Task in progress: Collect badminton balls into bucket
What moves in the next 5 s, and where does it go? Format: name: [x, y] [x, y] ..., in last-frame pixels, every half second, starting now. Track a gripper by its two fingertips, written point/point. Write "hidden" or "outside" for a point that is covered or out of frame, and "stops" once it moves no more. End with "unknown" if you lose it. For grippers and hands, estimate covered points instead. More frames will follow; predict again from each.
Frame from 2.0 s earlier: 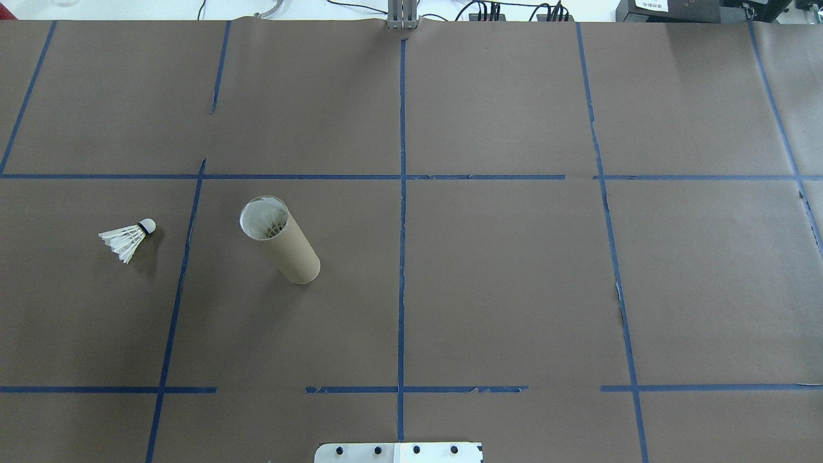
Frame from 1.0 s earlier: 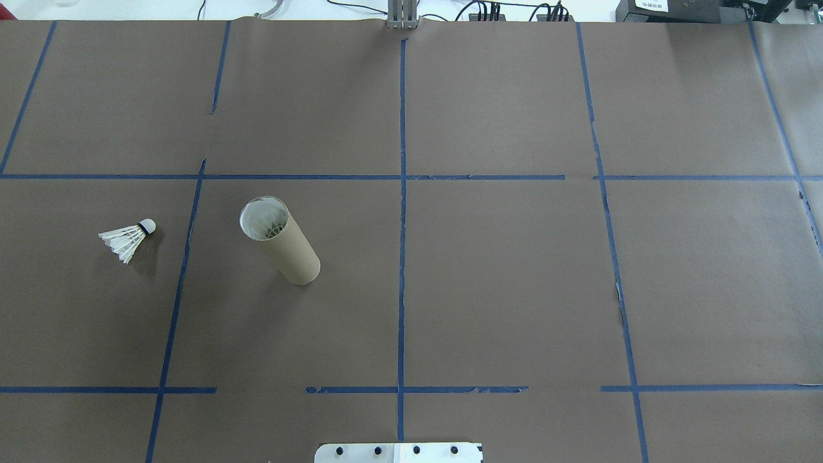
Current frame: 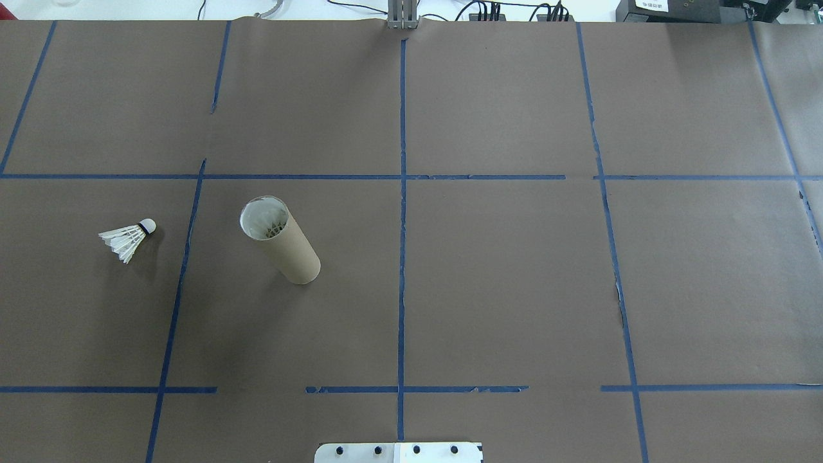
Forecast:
white feather shuttlecock: [129, 238] [129, 238] [129, 238] [129, 238] [129, 238] [130, 239] [134, 256] [122, 257] [107, 253] [119, 231] [138, 200]
black two-finger gripper: outside [67, 183]/[35, 208] [97, 201]/[72, 236] [118, 217]/[99, 252] [121, 228]/[111, 243] [121, 234]/[116, 239] [126, 249]/[124, 253] [117, 248]/[116, 252] [109, 241]/[107, 246] [129, 219]/[125, 221] [159, 188]/[152, 189]

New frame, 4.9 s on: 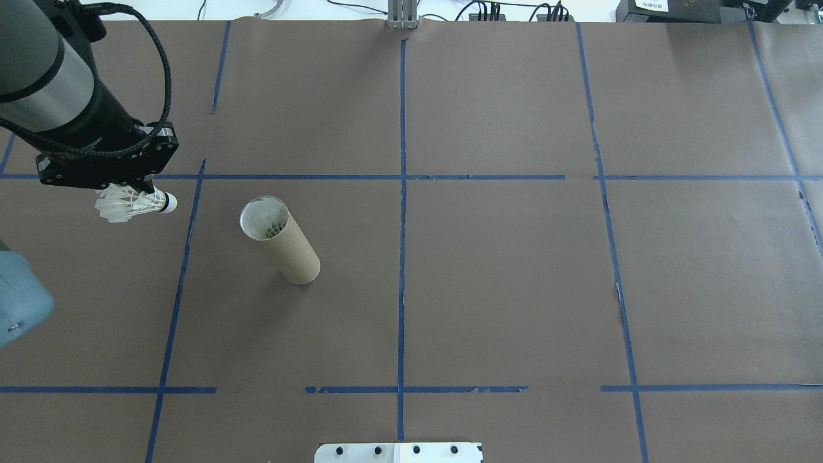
white feather shuttlecock: [134, 202] [153, 195] hidden hidden hidden [264, 217] stops
black two-finger gripper: [153, 189]/[147, 190] [187, 185]/[180, 186] [236, 188]/[229, 190] [268, 198]/[260, 199] [285, 197]/[240, 200] [286, 183]/[209, 190] [220, 138]/[144, 140] outside outside outside outside

